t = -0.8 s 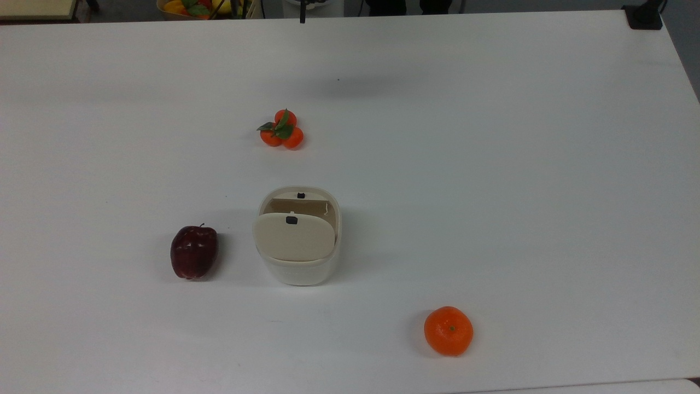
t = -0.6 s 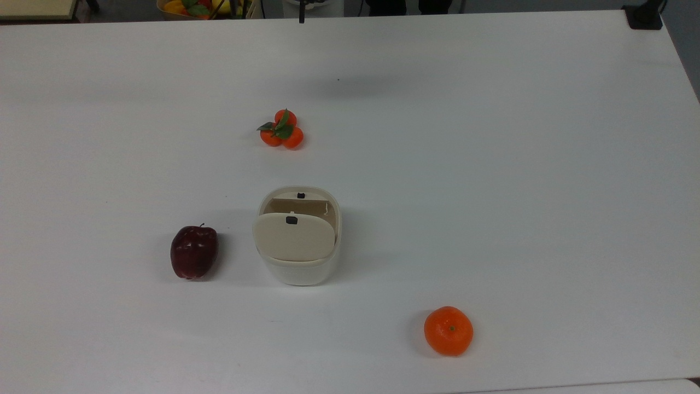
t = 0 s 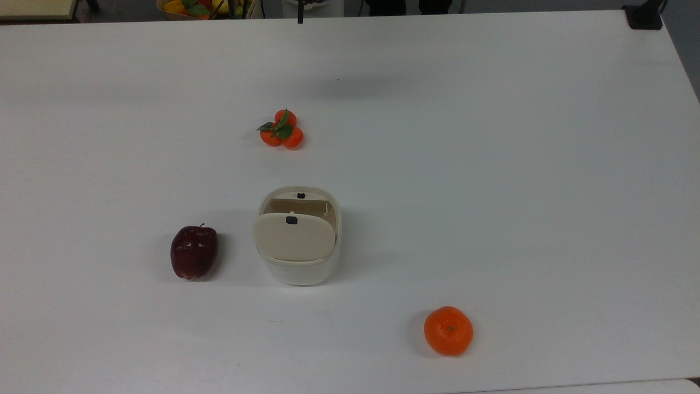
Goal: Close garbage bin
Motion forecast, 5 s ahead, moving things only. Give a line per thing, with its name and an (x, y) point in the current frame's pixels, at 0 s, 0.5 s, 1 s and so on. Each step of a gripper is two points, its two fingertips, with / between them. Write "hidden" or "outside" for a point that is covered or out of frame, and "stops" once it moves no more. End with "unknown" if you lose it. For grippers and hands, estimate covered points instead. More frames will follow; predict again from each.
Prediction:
gripper: (238, 14)/(299, 21) (238, 15)/(298, 21) (261, 23)/(277, 25) (271, 28)/(272, 28) (273, 70)/(274, 70) (276, 150)/(277, 150) (283, 216)/(284, 216) (286, 231)/(286, 231) (284, 229)/(285, 229) (284, 209)/(284, 209) (289, 192)/(289, 192)

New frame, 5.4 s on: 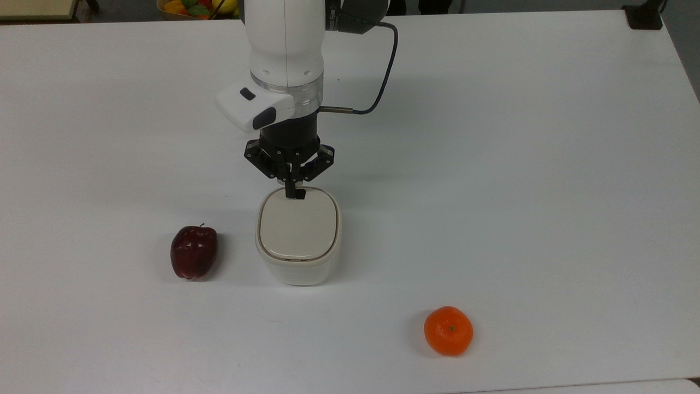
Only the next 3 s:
gripper: (293, 196)/(293, 196) (294, 198)/(294, 198) (294, 198)/(294, 198) (294, 198)/(294, 198) (292, 161)/(293, 161) (301, 88)/(301, 88) (289, 30)/(292, 30)

